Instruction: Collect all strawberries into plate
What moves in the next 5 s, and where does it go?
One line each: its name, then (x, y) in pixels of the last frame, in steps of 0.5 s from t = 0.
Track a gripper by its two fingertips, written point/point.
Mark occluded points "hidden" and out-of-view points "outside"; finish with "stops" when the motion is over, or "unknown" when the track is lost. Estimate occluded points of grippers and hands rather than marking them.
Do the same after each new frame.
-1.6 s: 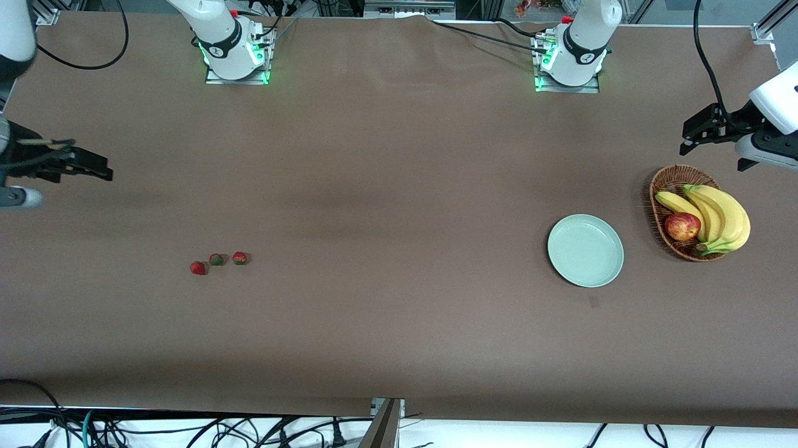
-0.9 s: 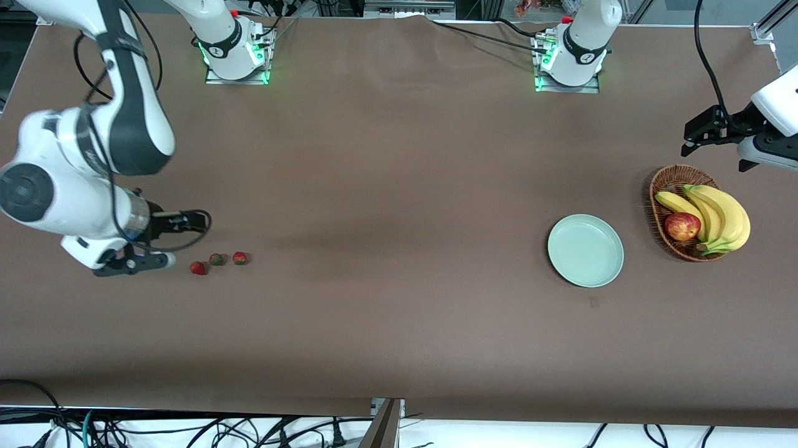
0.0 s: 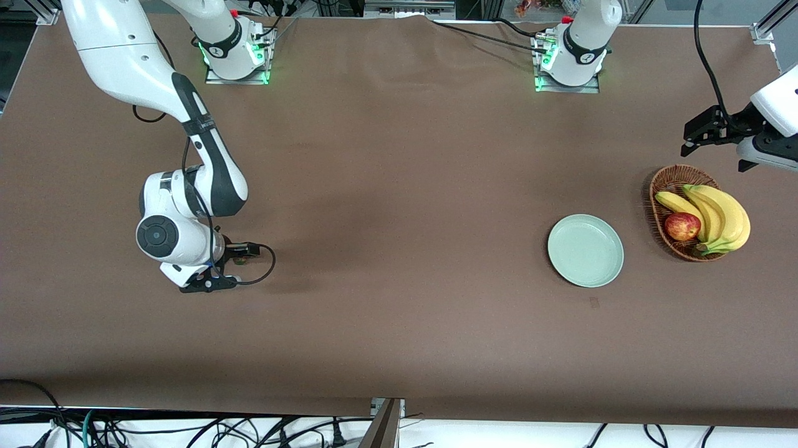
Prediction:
red strawberry: (241, 258) (241, 258) hidden hidden hidden hidden hidden hidden hidden (453, 217) hidden
robot's left gripper: (684, 152)/(737, 166) (684, 152)/(737, 166) (684, 153)/(737, 166) (684, 153)/(737, 166) (684, 153)/(738, 166) (684, 153)/(738, 166) (684, 153)/(738, 166) (684, 153)/(738, 166) (667, 145)/(714, 159) (609, 170)/(648, 178) (501, 212)/(536, 208)
robot's right gripper: (217, 257)/(251, 254) (220, 254)/(253, 251) (227, 256)/(252, 253) (236, 257)/(246, 255) (282, 258)/(293, 258) (380, 242)/(391, 244) (444, 215)/(454, 216) (444, 209)/(472, 212) (365, 247)/(400, 250) (265, 274)/(301, 274) (211, 272)/(245, 267)

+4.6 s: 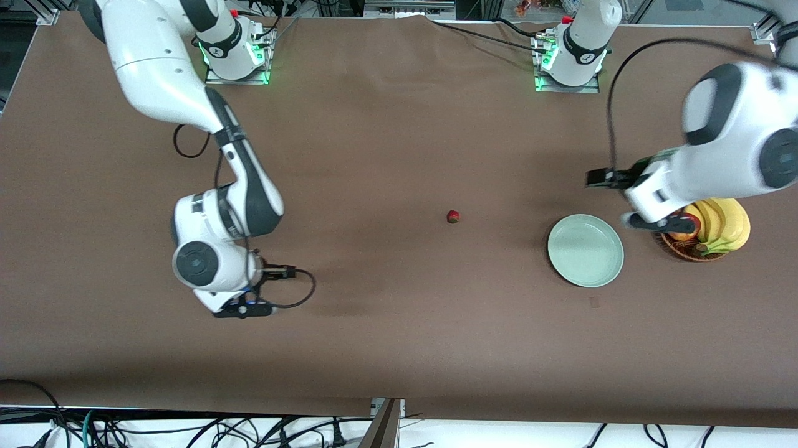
red strawberry: (453, 217) hidden hidden hidden hidden hidden hidden hidden hidden hidden (585, 251)
robot's left gripper: (587, 183)/(626, 187) (483, 217)/(518, 211) (444, 223)/(474, 213) (443, 220)/(466, 213) (457, 221)/(467, 218) (517, 219)/(529, 215) (571, 232)/(584, 232) (578, 251)/(589, 254) (569, 249)/(598, 257) (576, 247)/(610, 256) (584, 236)/(620, 245)
robot's right gripper: (249, 276)/(284, 274) (210, 270)/(244, 265) (204, 267)/(238, 261) (204, 261)/(237, 255) (207, 262)/(234, 257) (209, 261)/(220, 259) (241, 264)/(252, 262) (337, 257)/(348, 259) (419, 233)/(430, 235) (449, 218)/(462, 220) (408, 239)/(442, 244)

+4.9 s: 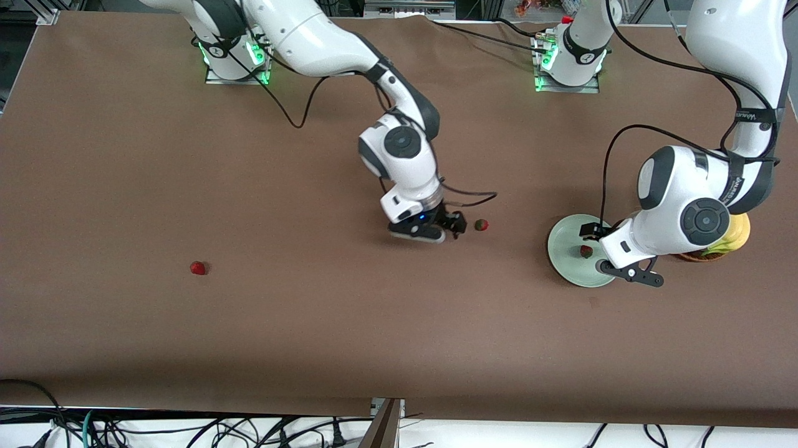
red strawberry: (198, 268) (198, 268) (198, 268) hidden hidden hidden hidden hidden hidden hidden (461, 217)
robot's left gripper: (587, 237)/(623, 247) (533, 229)/(569, 230) (485, 237)/(518, 231) (472, 234)/(503, 227) (482, 234)/(494, 231) (522, 236)/(534, 234) (586, 238)/(598, 240) (589, 236)/(602, 238) (585, 235)/(605, 240) (583, 235)/(617, 243) (584, 235)/(619, 243)
robot's right gripper: (424, 231)/(455, 236) (315, 276)/(351, 277) (220, 289)/(254, 282) (185, 284)/(218, 275) (182, 274)/(213, 264) (195, 270)/(205, 266) (204, 271)/(215, 268) (288, 265)/(300, 265) (400, 240)/(411, 242) (452, 220)/(463, 220) (442, 220)/(469, 222)

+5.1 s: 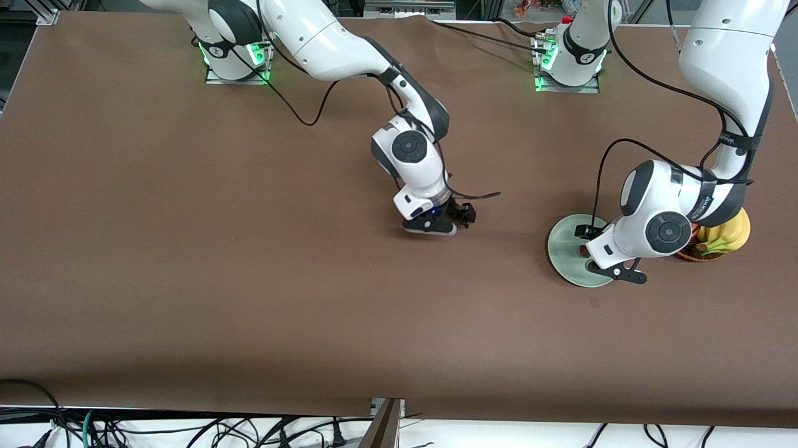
red strawberry: hidden (461, 217) (461, 217) hidden hidden hidden hidden hidden hidden hidden (576, 226)
robot's left gripper: (584, 235)/(619, 243) (572, 237)/(607, 242) (522, 232)/(557, 230) (465, 231)/(499, 223) (445, 223)/(476, 215) (450, 217)/(475, 212) (462, 219)/(473, 217) (528, 227)/(541, 225) (581, 233)/(594, 235) (573, 234)/(585, 236) (565, 233)/(594, 239)
robot's right gripper: (436, 222)/(466, 225) (376, 243)/(412, 243) (274, 259)/(313, 256) (164, 246)/(208, 243) (95, 203)/(145, 198) (46, 157)/(100, 155) (64, 154)/(115, 151) stops

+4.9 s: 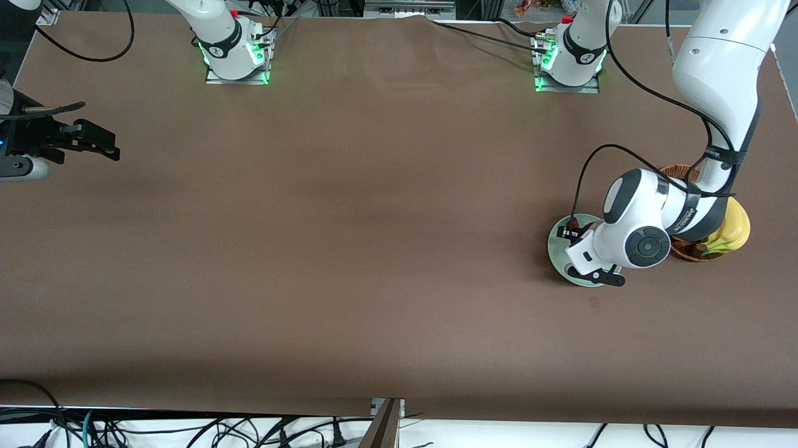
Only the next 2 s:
robot's left gripper: (566, 233)/(591, 238) (586, 225)/(626, 231) (628, 183)/(678, 186) (652, 171)/(706, 174) (668, 164)/(724, 166)

